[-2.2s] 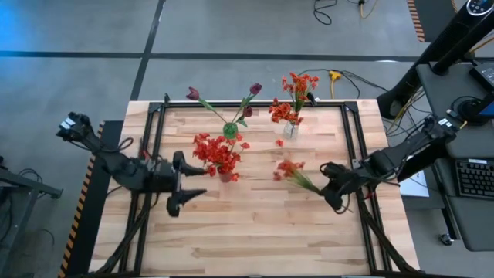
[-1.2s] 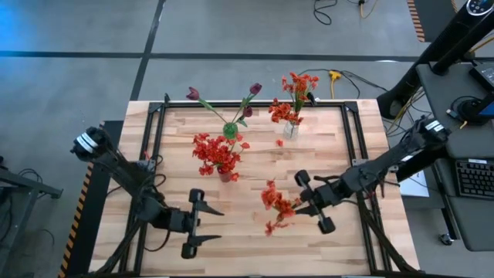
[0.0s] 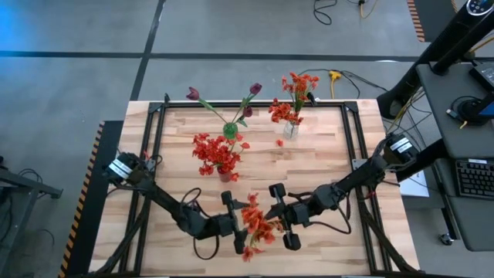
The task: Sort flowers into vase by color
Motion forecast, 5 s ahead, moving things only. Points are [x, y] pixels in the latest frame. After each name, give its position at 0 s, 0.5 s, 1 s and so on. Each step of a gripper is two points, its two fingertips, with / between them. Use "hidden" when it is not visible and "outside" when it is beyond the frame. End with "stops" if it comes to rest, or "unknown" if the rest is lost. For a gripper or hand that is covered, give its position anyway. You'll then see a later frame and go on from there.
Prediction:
orange flower bunch: [260, 226] [262, 228] [258, 222] [261, 228] [266, 226] [269, 225] [269, 224] [271, 222] [271, 209] [278, 172] [291, 139]
robot's left gripper: [259, 205]/[263, 222] [262, 212]/[263, 216] [261, 213]/[261, 213] [258, 214]/[258, 214] [259, 212]/[259, 213] [259, 212]/[259, 212] [259, 212]/[259, 212] [260, 209]/[260, 209] [260, 209]/[260, 211] [251, 210]/[254, 222] [238, 220]/[237, 230]
robot's right gripper: [258, 225]/[258, 225] [258, 224]/[258, 224] [256, 220]/[255, 218] [258, 221]/[256, 209] [258, 221]/[256, 209] [258, 218]/[256, 210] [258, 219]/[257, 214] [258, 222]/[256, 211] [256, 214]/[256, 214] [268, 182]/[268, 182] [276, 155]/[276, 155]

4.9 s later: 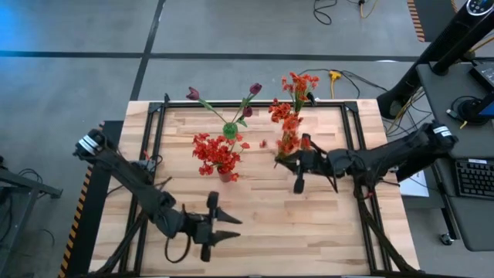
orange flower bunch: [286, 143] [310, 123] [332, 107] [334, 99] [332, 96] [329, 95] [324, 97] [322, 96] [319, 95] [315, 95] [311, 98]
robot's left gripper: [242, 224]/[241, 234] [220, 198]/[219, 207] [196, 173]/[197, 183] stops
robot's right gripper: [275, 159]/[275, 159] [290, 137]/[290, 137] [310, 120]/[310, 120] [311, 112]/[311, 112] [307, 112]/[308, 112] [308, 110]/[308, 110] [304, 110]/[304, 110] [303, 110]/[303, 110] [298, 110]/[298, 110] stops

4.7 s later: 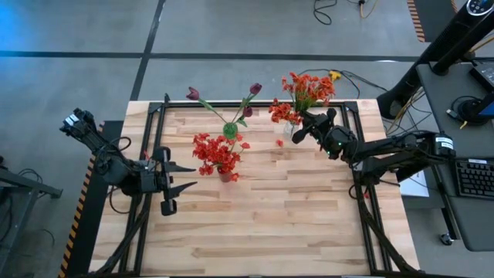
orange flower bunch: [313, 95] [310, 100] [307, 104] [303, 109] [303, 111] [303, 112] stops
robot's left gripper: [195, 172]/[197, 182] [195, 172]/[197, 182] [195, 172]/[197, 182] [196, 172]/[197, 182] [196, 172]/[197, 182] [196, 172]/[197, 182] [196, 173]/[197, 183] [195, 173]/[196, 182] [176, 160]/[177, 169] [178, 161]/[178, 170] [190, 159]/[191, 168]
robot's right gripper: [298, 109]/[298, 109] [298, 109]/[298, 109] [297, 111]/[300, 109] [294, 114]/[302, 109] [296, 117]/[306, 111] [296, 123]/[306, 115] [301, 136]/[308, 125] [308, 150]/[311, 135] [316, 155]/[317, 141] stops

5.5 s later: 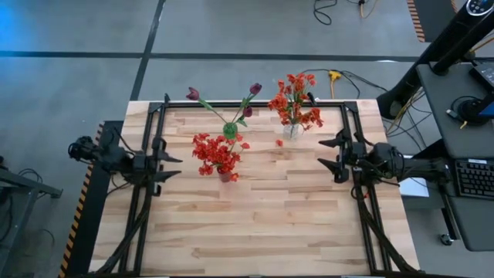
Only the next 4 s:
robot's left gripper: [182, 162]/[182, 171] [191, 171]/[191, 179] [194, 173]/[194, 181] stops
robot's right gripper: [315, 160]/[316, 145] [312, 165]/[313, 149] [310, 169]/[310, 154] stops

